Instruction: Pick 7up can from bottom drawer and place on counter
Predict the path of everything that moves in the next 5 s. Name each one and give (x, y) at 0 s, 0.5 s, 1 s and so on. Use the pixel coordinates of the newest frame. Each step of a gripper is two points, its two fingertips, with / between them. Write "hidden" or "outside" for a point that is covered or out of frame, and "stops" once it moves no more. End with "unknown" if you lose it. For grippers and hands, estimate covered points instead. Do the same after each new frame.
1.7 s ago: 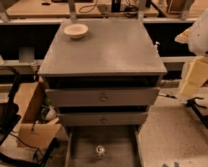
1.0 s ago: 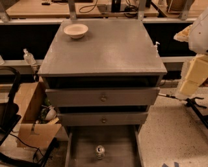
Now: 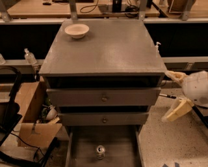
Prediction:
robot gripper: (165, 73)/(164, 120) (158, 81)/(154, 125) (150, 89)/(144, 130) (145, 99)/(137, 138) (143, 113)/(135, 150) (142, 113)/(134, 150) (131, 119)/(125, 153) (120, 126)/(114, 158) (112, 133)/(107, 163) (104, 138)/(100, 166) (97, 144)/(95, 160)

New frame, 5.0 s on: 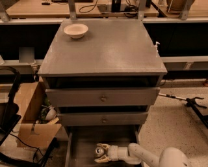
7up can: (99, 153) (100, 152) (107, 150) (117, 141) (130, 121) (139, 94) (143, 81) (143, 72) (139, 54) (129, 38) (124, 34)
robot gripper: (97, 144)/(95, 160) (97, 143)/(95, 156) (104, 139)/(103, 151) (116, 128)/(113, 142) (128, 108)/(125, 121) (138, 78)/(134, 93) (142, 65)/(137, 80) (141, 56)/(136, 70) (137, 39)/(133, 51) (127, 24)/(123, 34) (123, 20)/(118, 29)

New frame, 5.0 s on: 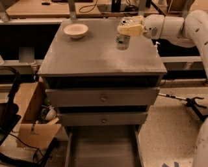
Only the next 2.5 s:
7up can: (124, 34) (110, 36) (98, 41) (98, 42) (97, 43) (96, 45)
robot gripper: (123, 20)/(118, 29) (107, 23)/(104, 32) (95, 29)/(92, 38) (95, 29)/(91, 38) (96, 27)/(91, 40) (98, 25)/(91, 43)

